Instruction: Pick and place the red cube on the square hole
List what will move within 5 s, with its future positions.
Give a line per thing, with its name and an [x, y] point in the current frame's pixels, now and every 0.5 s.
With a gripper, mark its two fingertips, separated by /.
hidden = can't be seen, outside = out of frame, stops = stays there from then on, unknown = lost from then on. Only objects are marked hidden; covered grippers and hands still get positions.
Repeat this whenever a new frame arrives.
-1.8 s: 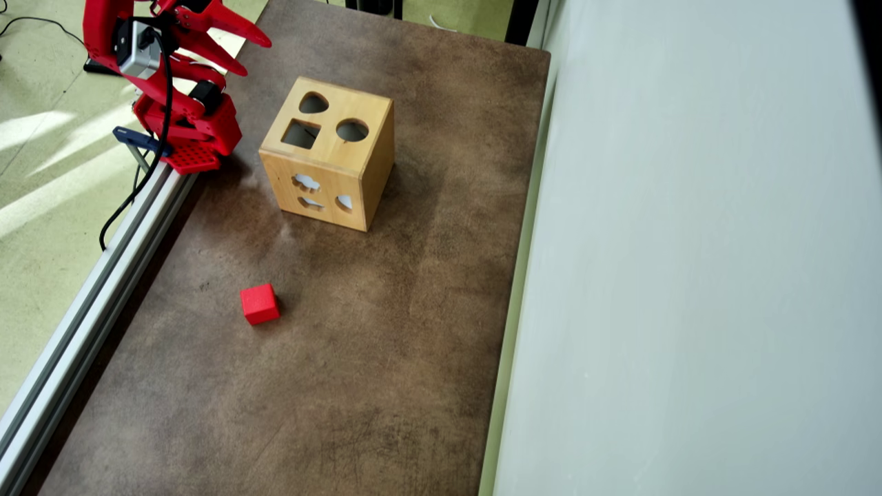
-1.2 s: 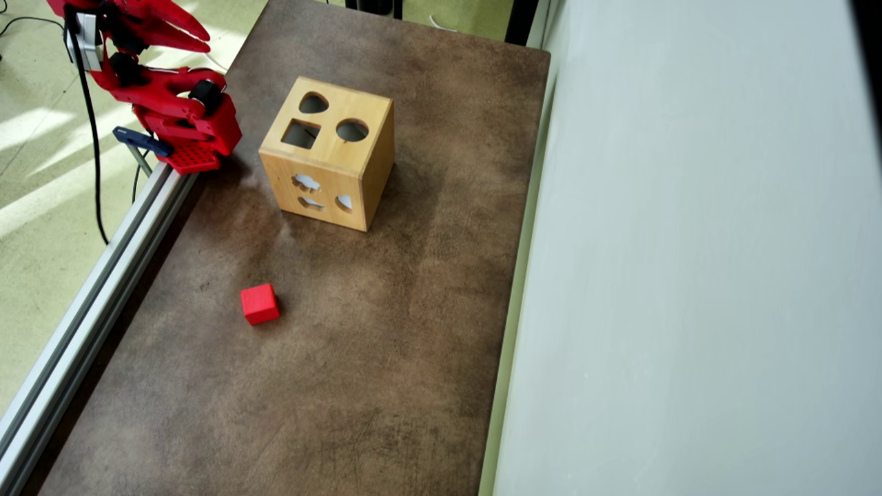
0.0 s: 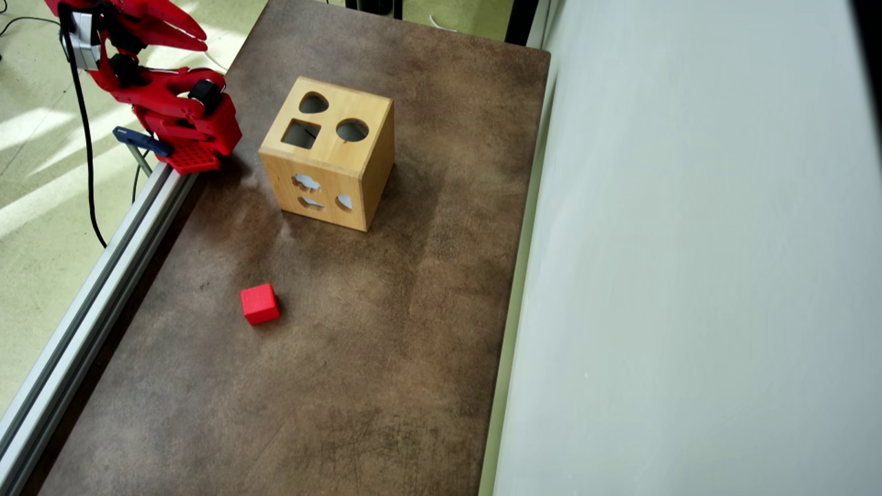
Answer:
gripper: [215, 46]/[215, 50] [222, 51]/[222, 54] [253, 75]/[251, 76] [222, 165]/[221, 162] [224, 208]/[223, 203] [230, 239]/[230, 234] [233, 252]/[233, 248] [237, 254]/[236, 250] [238, 256]/[238, 251] [239, 257]/[238, 252] [237, 249]/[232, 224]

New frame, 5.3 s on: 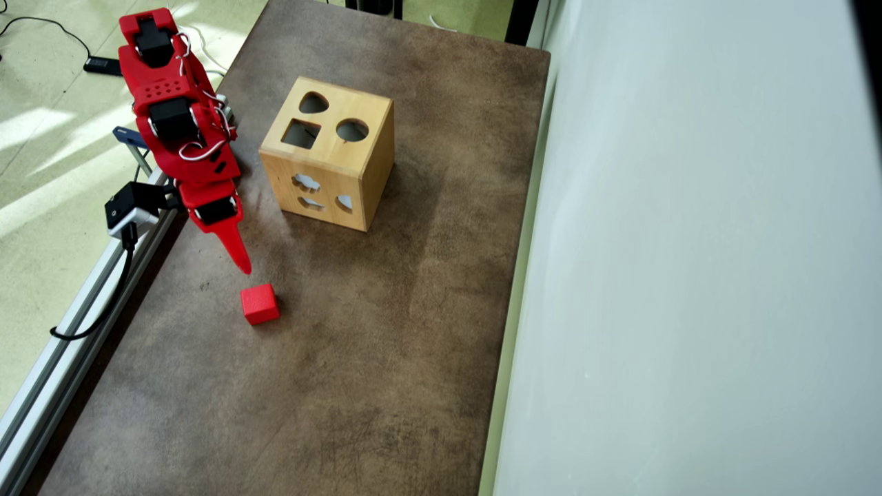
gripper: [237, 249]/[232, 222] [236, 247]/[233, 219] [236, 247]/[233, 219] [237, 249]/[234, 220] [244, 259]/[239, 228] [254, 285]/[250, 255] [256, 290]/[252, 260] [257, 290]/[252, 260] [257, 289]/[252, 258] [257, 289]/[253, 261] [258, 289]/[255, 272]

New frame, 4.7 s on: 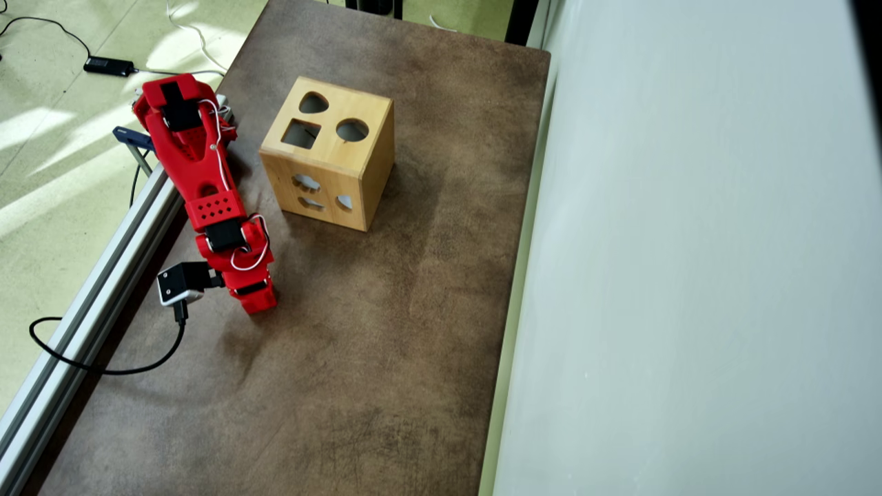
red cube: [258, 295] [258, 295] [254, 287] [243, 270] [233, 253] [227, 232] [258, 180] [304, 125] [317, 105] [317, 105] [311, 114]
gripper: [258, 289]/[255, 272] [257, 288]/[254, 271] [254, 281]/[252, 264] [246, 269]/[244, 252] [238, 256]/[236, 240] [227, 232]/[226, 217] [265, 184]/[259, 174] [312, 122]/[302, 113] [318, 108]/[307, 100] [319, 107]/[305, 102] [313, 116]/[298, 110]

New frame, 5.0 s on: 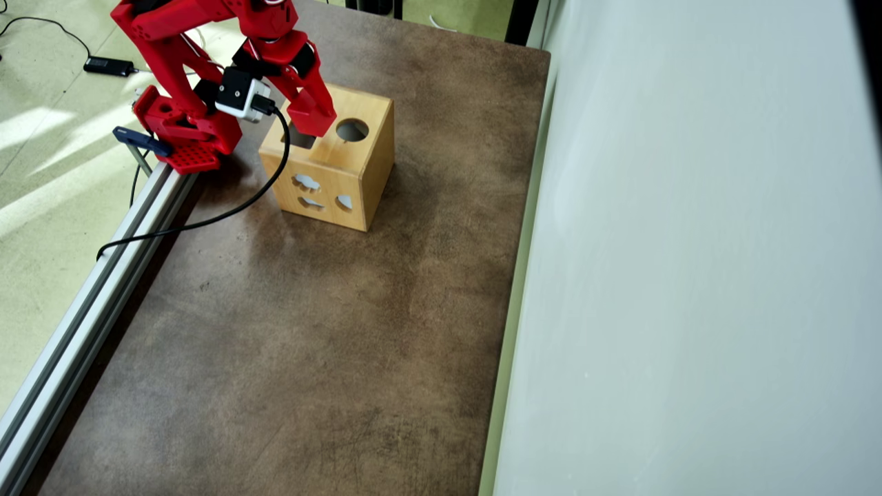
red cube: [311, 114] [310, 117] [307, 117] [303, 118] [302, 119] [301, 121] [300, 121] stops
gripper: [313, 116]/[298, 110] [310, 119]/[294, 113] [310, 119]/[293, 114] [303, 117]/[286, 112] [300, 119]/[283, 115] [299, 121]/[281, 116] [299, 121]/[281, 116] [297, 122]/[280, 117] [293, 127]/[276, 121] stops

